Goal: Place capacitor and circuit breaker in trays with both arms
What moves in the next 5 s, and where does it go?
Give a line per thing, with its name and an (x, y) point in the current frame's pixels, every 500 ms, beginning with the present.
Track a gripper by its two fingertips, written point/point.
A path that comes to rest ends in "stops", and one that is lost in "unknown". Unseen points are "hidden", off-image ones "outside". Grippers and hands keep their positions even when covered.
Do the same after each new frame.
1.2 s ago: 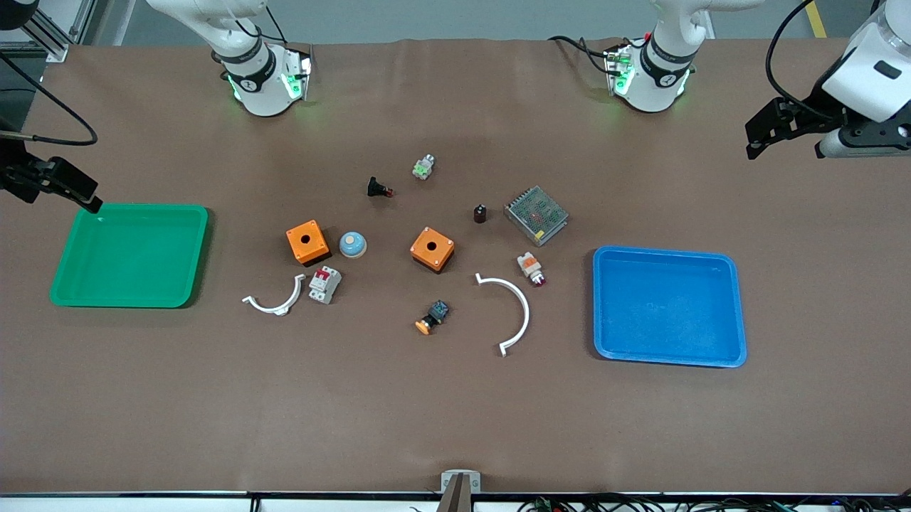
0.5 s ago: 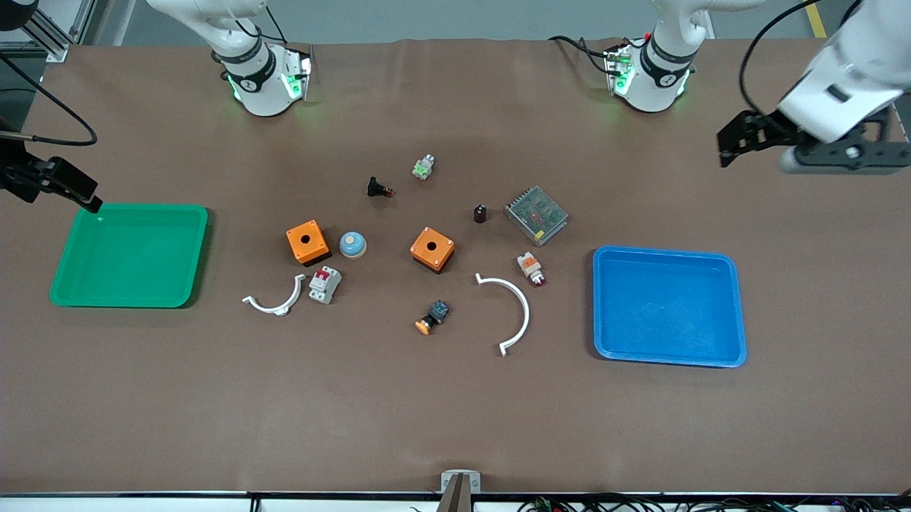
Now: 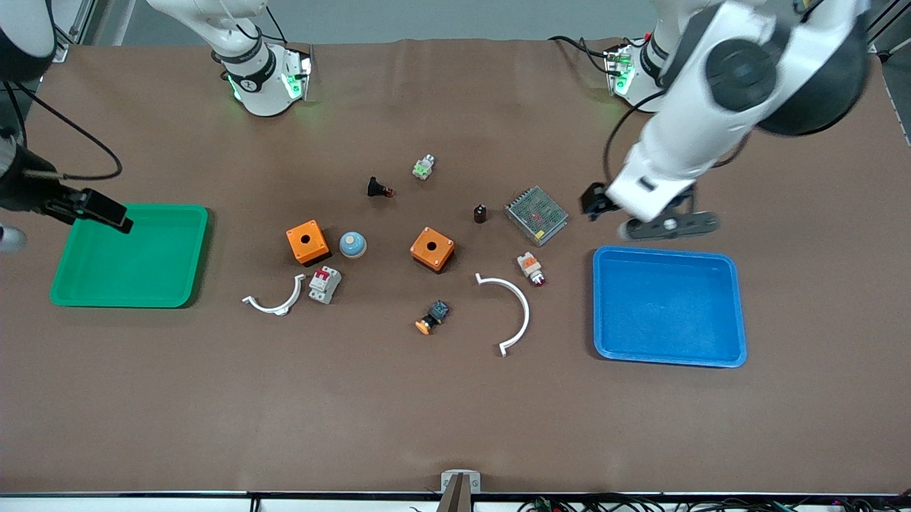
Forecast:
white and red circuit breaker: (325, 284) (325, 284) (325, 284) (325, 284) (250, 275) (174, 265) (158, 262) stops
robot's left gripper: (590, 217)/(640, 212) (482, 225)/(520, 208) (472, 224)/(500, 203) (471, 225)/(492, 208) (468, 220)/(485, 207) (469, 235)/(479, 227) (553, 276)/(566, 268) (661, 297)/(675, 291) (668, 309)/(703, 294) (730, 296)/(782, 284) (738, 264)/(794, 252)
robot's right gripper: (80, 221)/(130, 229) (208, 261)/(247, 272) (296, 280)/(329, 293) (311, 281)/(333, 290) (300, 287)/(314, 293) (166, 271)/(182, 272) (138, 261)/(153, 257) (137, 263)/(159, 257) (99, 262)/(136, 246) (86, 222)/(132, 218) (54, 208)/(105, 209)

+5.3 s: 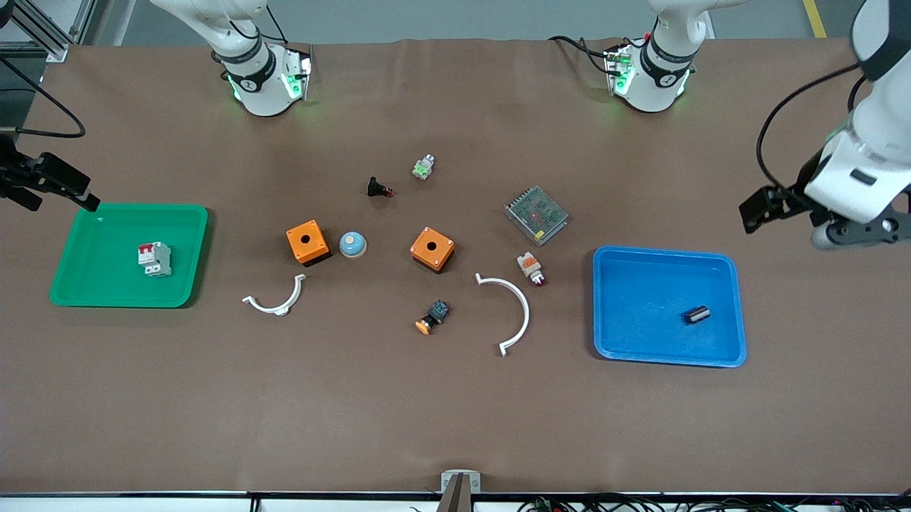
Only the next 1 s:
robot's left gripper: (749, 231)/(810, 223) (753, 171)/(815, 169) (736, 147)/(795, 146)

